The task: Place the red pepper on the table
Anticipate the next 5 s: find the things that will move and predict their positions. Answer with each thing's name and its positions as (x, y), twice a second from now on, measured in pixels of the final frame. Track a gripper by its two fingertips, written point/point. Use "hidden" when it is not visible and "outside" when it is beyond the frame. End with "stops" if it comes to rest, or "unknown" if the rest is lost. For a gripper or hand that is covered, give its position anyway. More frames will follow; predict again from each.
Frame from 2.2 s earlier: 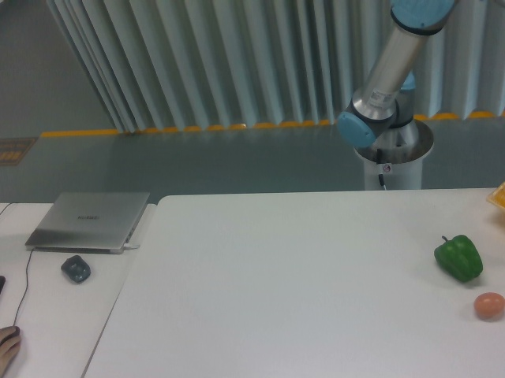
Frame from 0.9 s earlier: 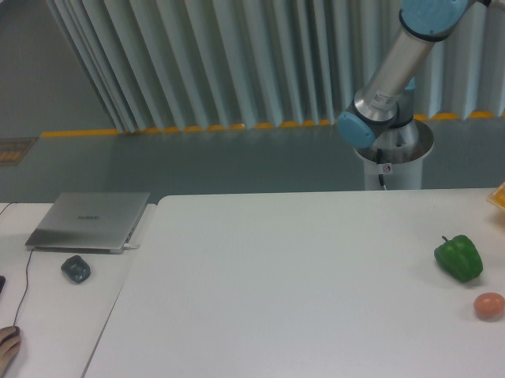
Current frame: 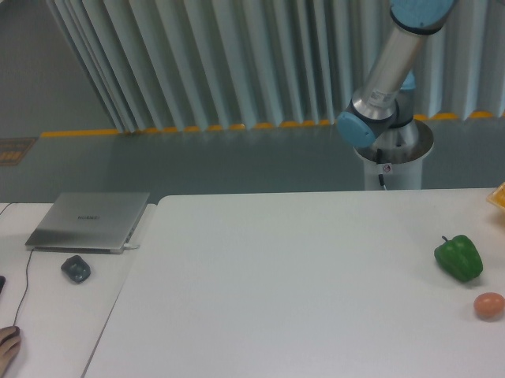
red bell pepper: hidden hidden hidden (464, 255) (436, 270) (404, 293) (397, 311) stops
gripper: outside outside outside outside/(503, 238) (442, 278)/(434, 258) (410, 305)/(403, 285) (404, 323)/(398, 302) (406, 326)/(395, 293) (418, 303)/(405, 271) (442, 278)/(424, 247) (492, 267)/(474, 232)

